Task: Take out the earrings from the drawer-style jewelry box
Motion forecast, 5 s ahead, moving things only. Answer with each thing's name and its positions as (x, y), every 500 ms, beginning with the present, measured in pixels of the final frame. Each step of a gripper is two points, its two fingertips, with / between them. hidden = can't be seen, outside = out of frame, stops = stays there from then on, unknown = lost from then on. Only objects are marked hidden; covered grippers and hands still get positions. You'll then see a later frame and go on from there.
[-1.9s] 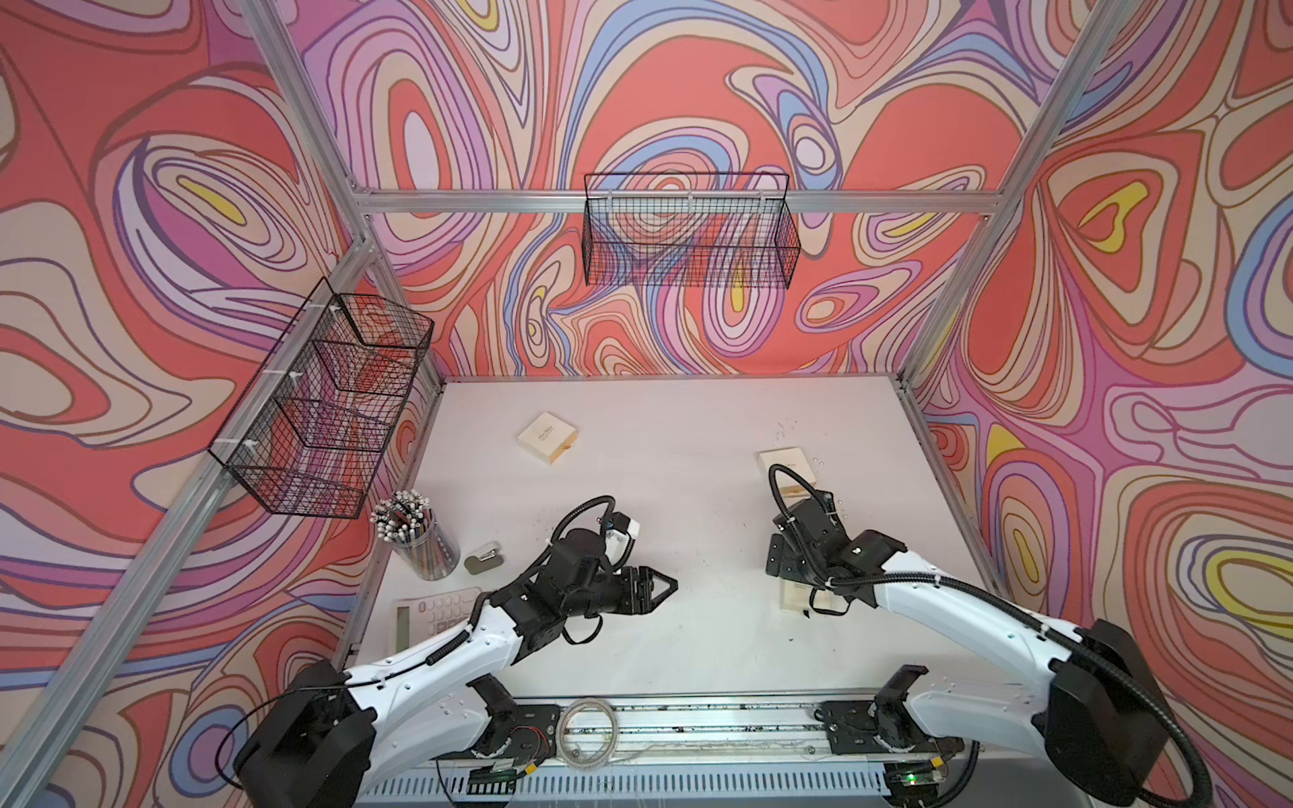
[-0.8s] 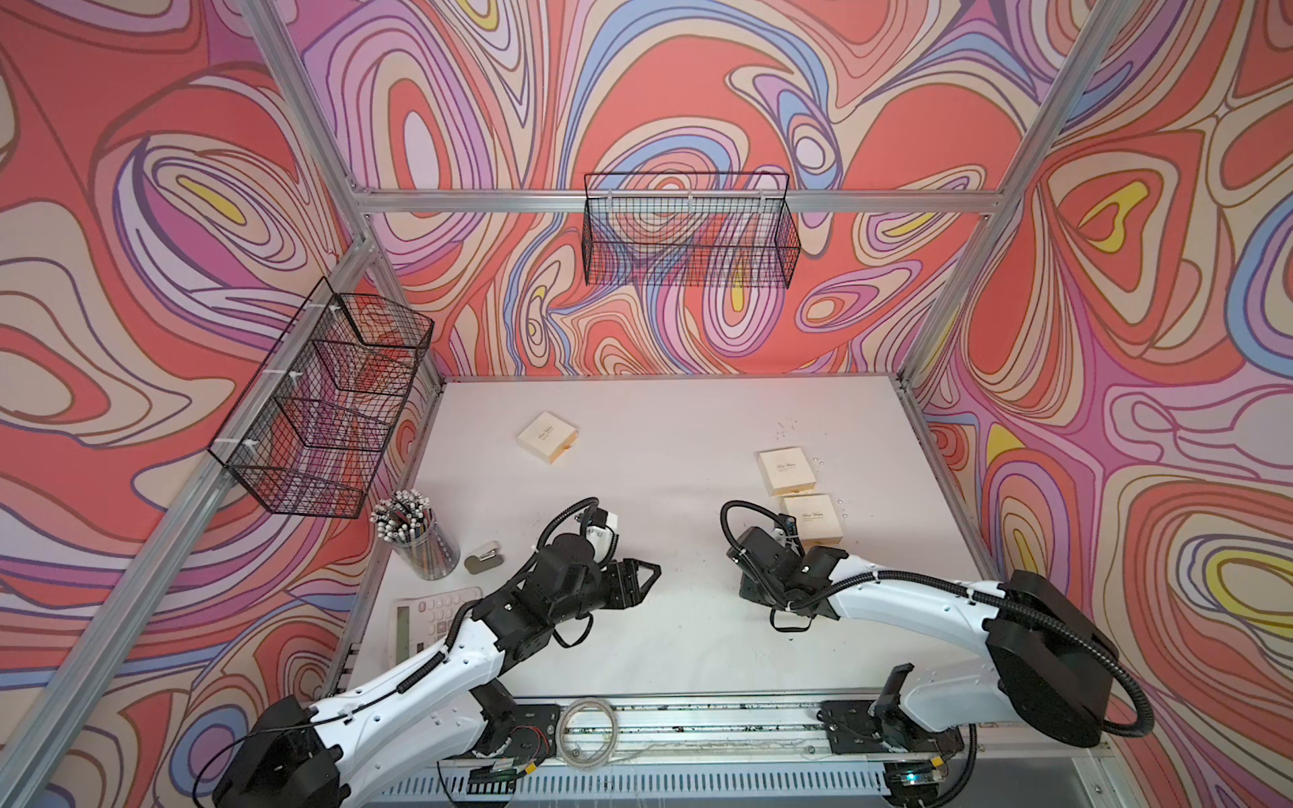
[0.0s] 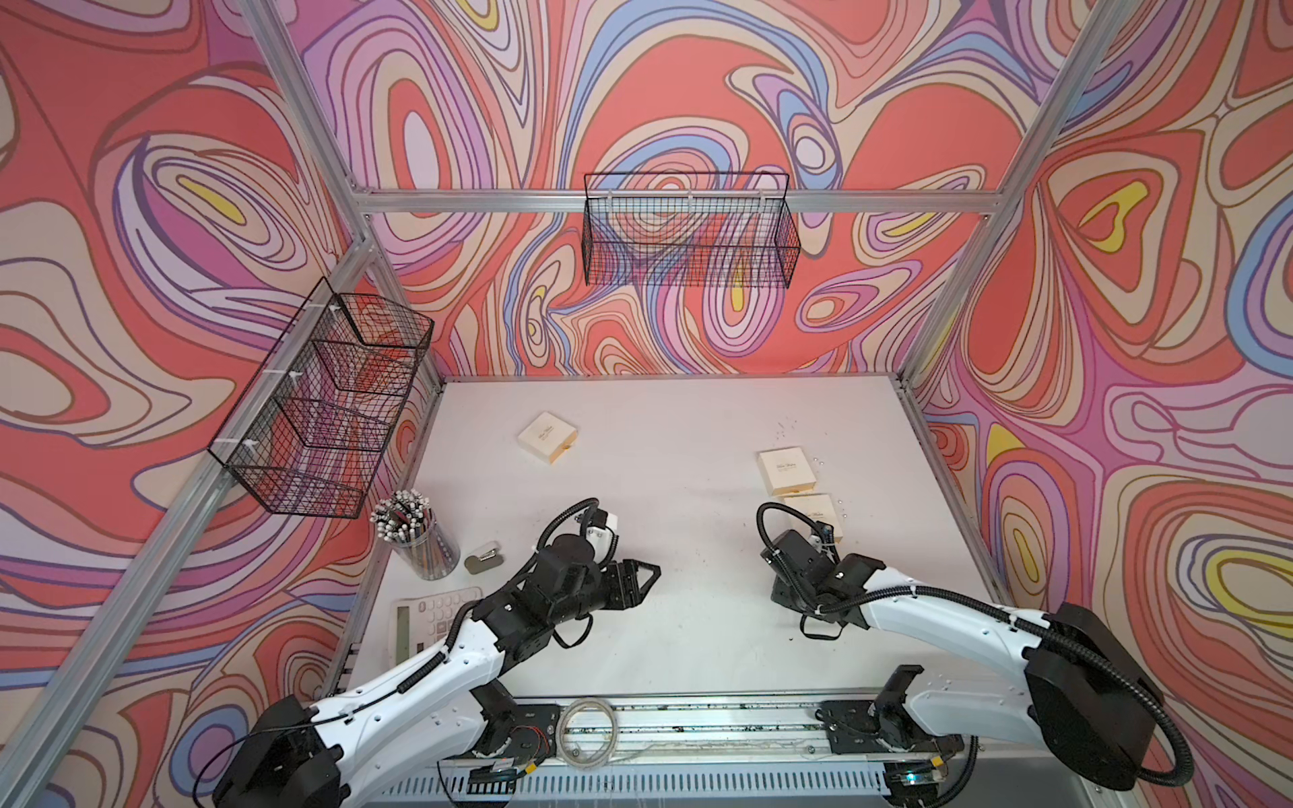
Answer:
cream drawer-style jewelry box: (547, 436) (547, 436) (547, 436) (547, 436) (547, 436) (547, 436) (562, 448) (622, 485) (672, 514) stops
left gripper: (661, 572)/(661, 568) (663, 572)/(661, 568) (642, 509)/(636, 493) (615, 452)/(603, 424) (586, 411)/(577, 389) (575, 401)/(566, 381) (582, 412)/(572, 392) (647, 450)/(638, 428) (692, 478)/(681, 456) (649, 521)/(644, 513) (641, 545)/(633, 527)
right gripper: (776, 600)/(776, 588) (778, 596)/(778, 584) (718, 541)/(717, 525) (687, 527)/(685, 513) (684, 537)/(682, 524) (682, 542)/(680, 531) (681, 545)/(679, 535) (694, 547)/(692, 537) (707, 534)/(705, 522) (685, 498)/(683, 486) (670, 497)/(670, 487)

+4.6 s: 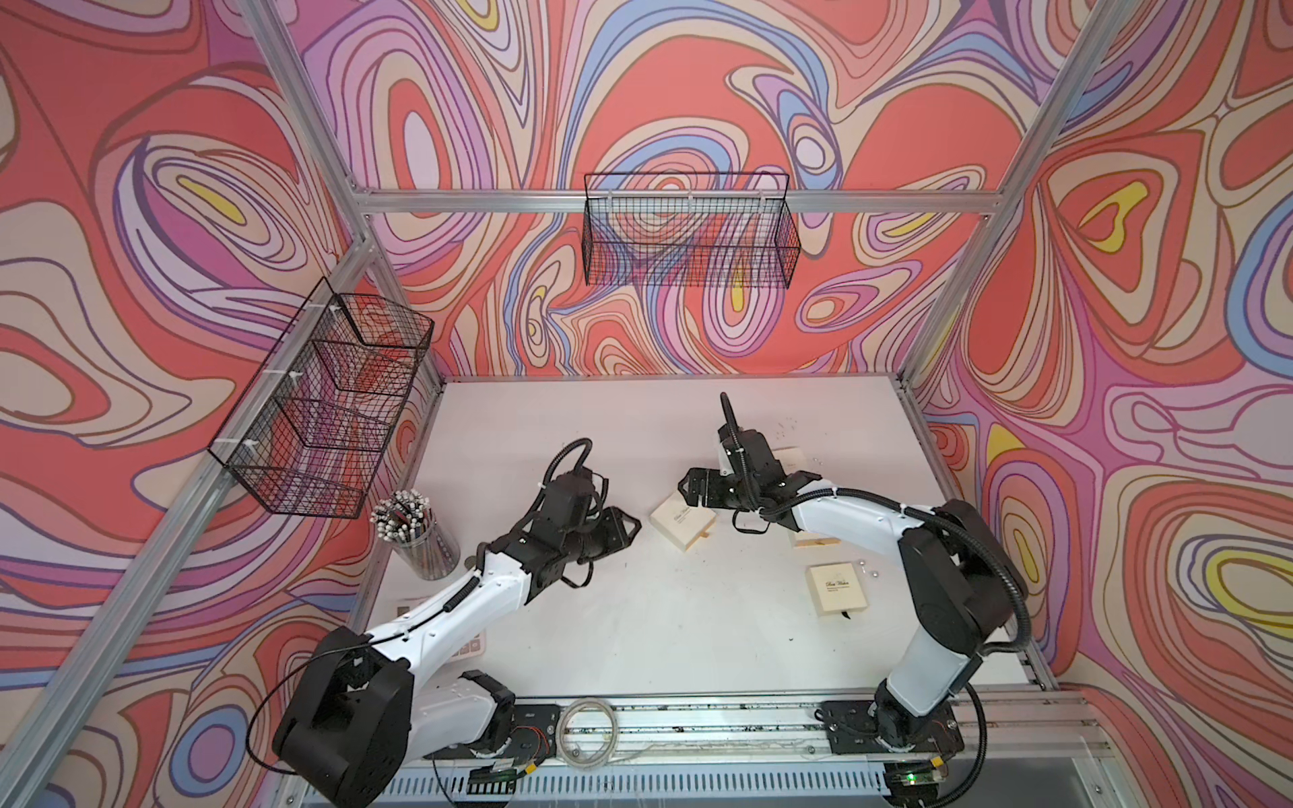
cream drawer-style jewelry box: (681, 519) (682, 518) (685, 515) (704, 532) (707, 537) (707, 537) (707, 537) (707, 538) (707, 540) stops
left gripper: (640, 527)/(636, 521) (644, 543)/(636, 525) (663, 526)/(655, 508) (678, 536)/(670, 518) (663, 531)/(659, 525) (676, 579)/(674, 572) (701, 575)/(699, 569) (713, 572)/(711, 567) (713, 574)/(711, 569) (713, 576)/(711, 571) (709, 591)/(707, 587)
right gripper: (681, 493)/(679, 481) (671, 500)/(671, 490) (680, 518)/(680, 508) (694, 544)/(694, 534) (713, 539)/(713, 531) (675, 517)/(675, 509) stops

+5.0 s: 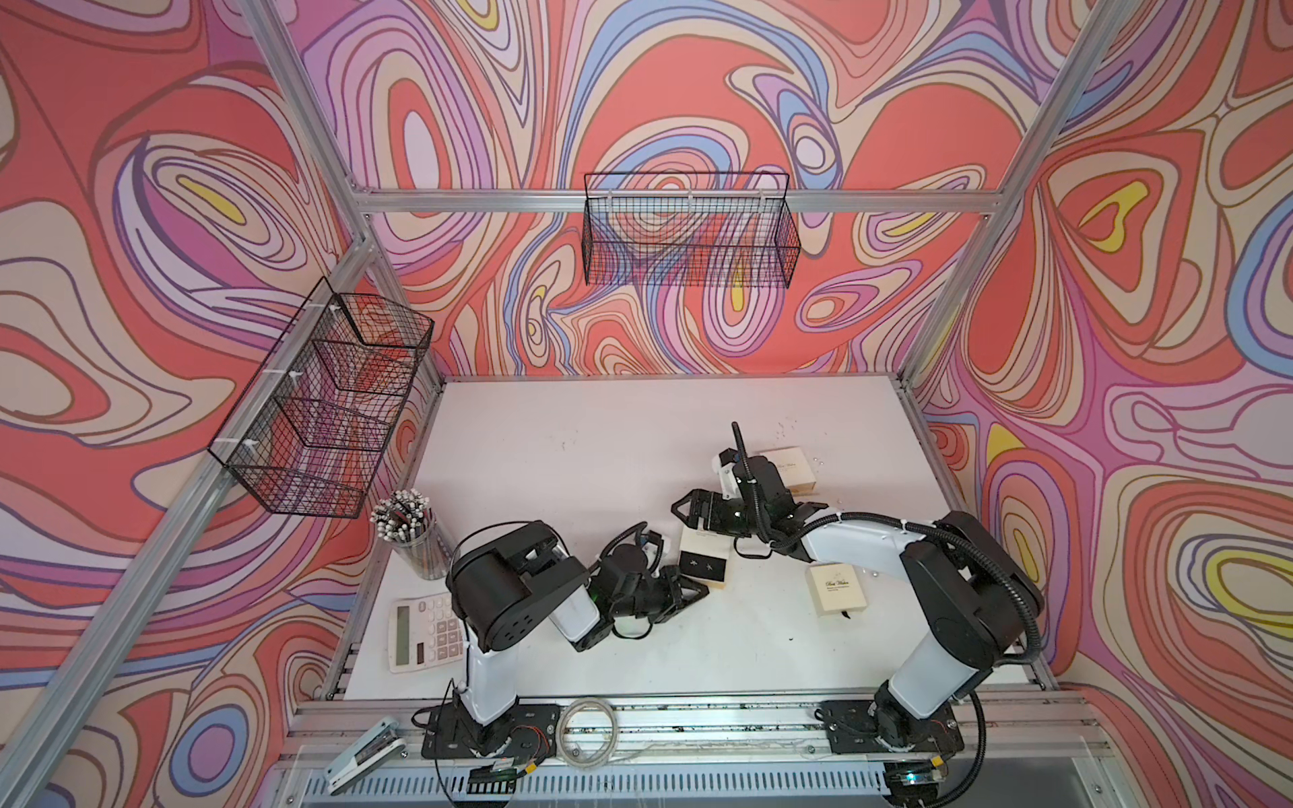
right gripper: (673, 511)/(673, 503) (673, 511)/(673, 503) (687, 497)/(687, 489) (724, 498)/(723, 490) (749, 532)/(747, 525) (748, 537)/(747, 531) (746, 543)/(746, 537) stops

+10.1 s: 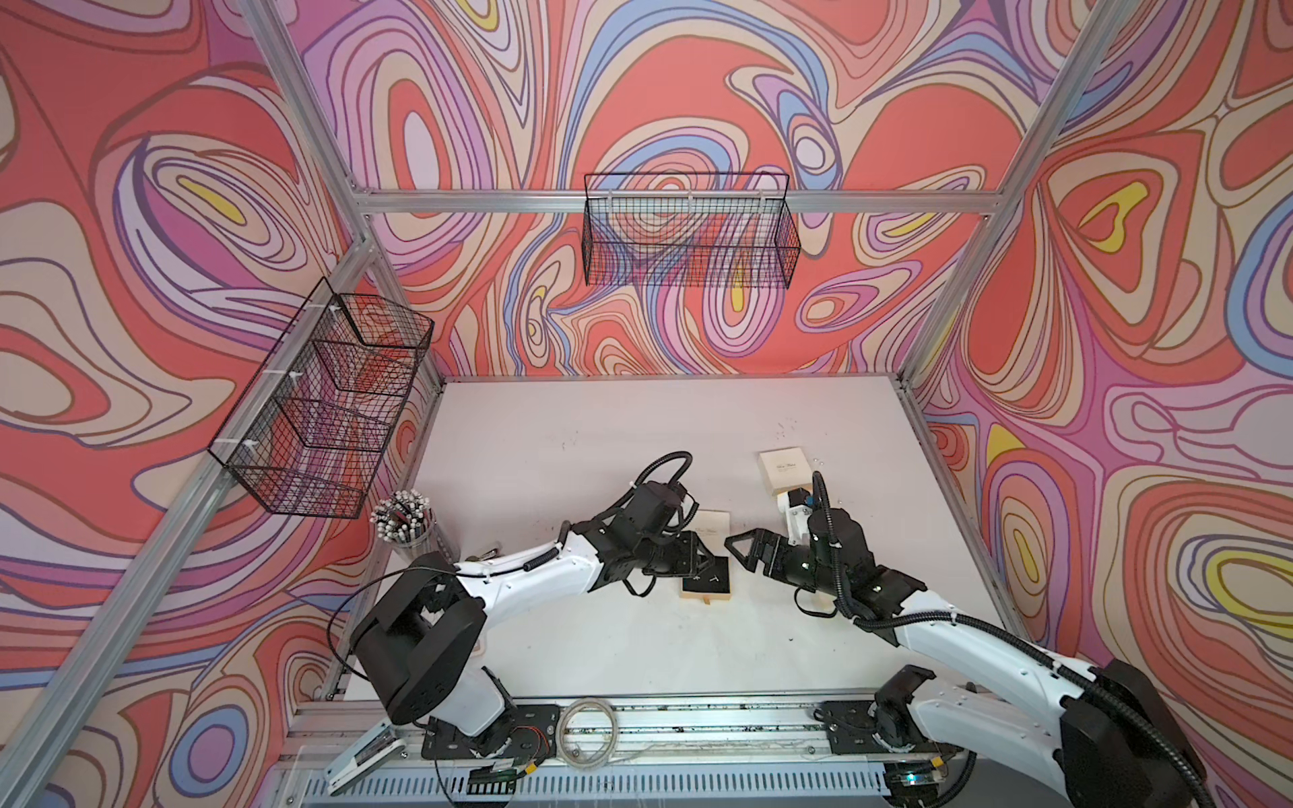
left gripper: (713, 562)/(711, 555) (701, 594)/(707, 588) (699, 592)/(705, 588) (699, 594)/(705, 590) (701, 596)/(707, 592) (704, 594)/(710, 589) (706, 593)/(712, 587) (707, 585)/(713, 580) stops
right gripper: (725, 543)/(725, 537) (741, 531)/(741, 525) (743, 533)/(743, 527) (743, 535)/(743, 529) (741, 541)/(741, 535) (741, 541)/(741, 535) (741, 541)/(741, 535) (743, 543)/(743, 537) (747, 543)/(747, 537) stops

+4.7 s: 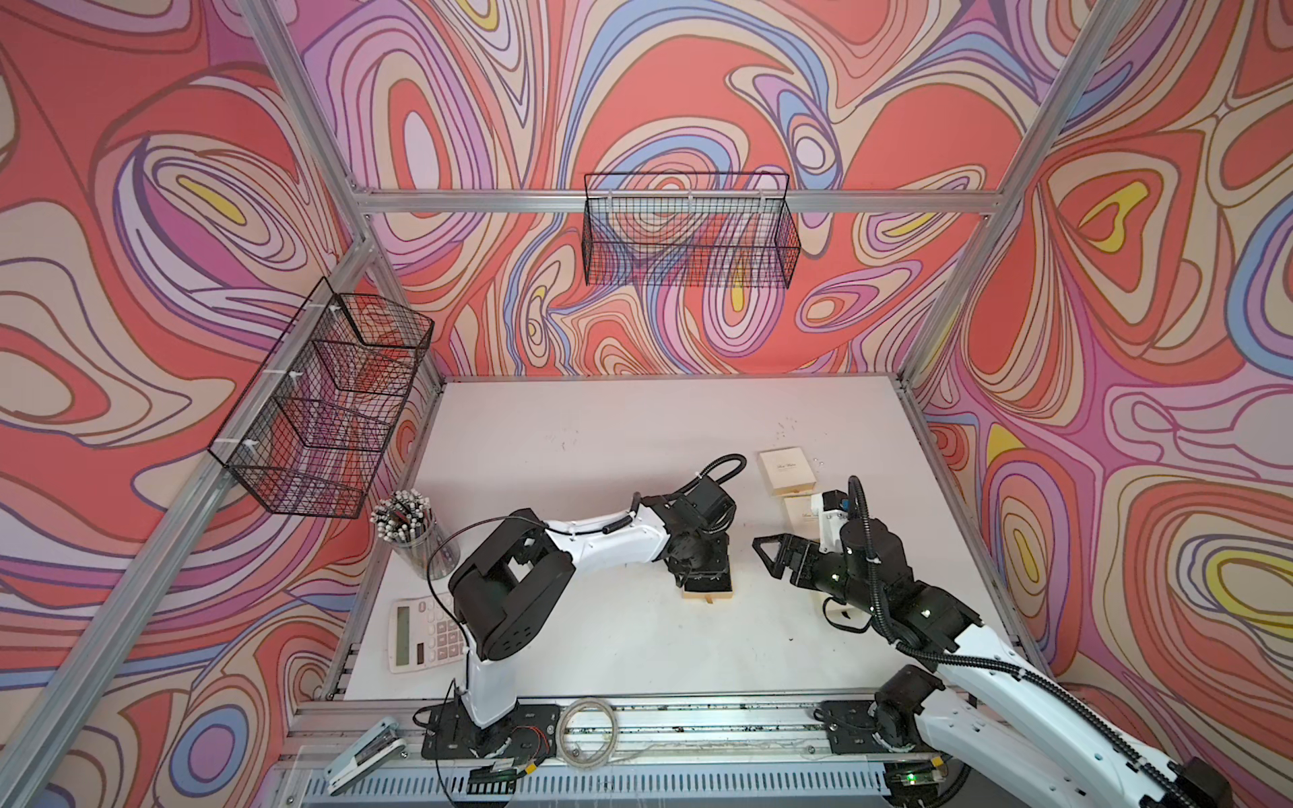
left gripper: (699, 580)/(707, 578) (701, 580)/(707, 578) (702, 580)/(706, 578) (703, 580)/(705, 578) (697, 576)/(699, 574) (651, 517)/(653, 515) (635, 508)/(637, 506) (626, 503)/(629, 500) (622, 501)/(630, 497) (624, 501)/(632, 494) (668, 551)/(674, 541)

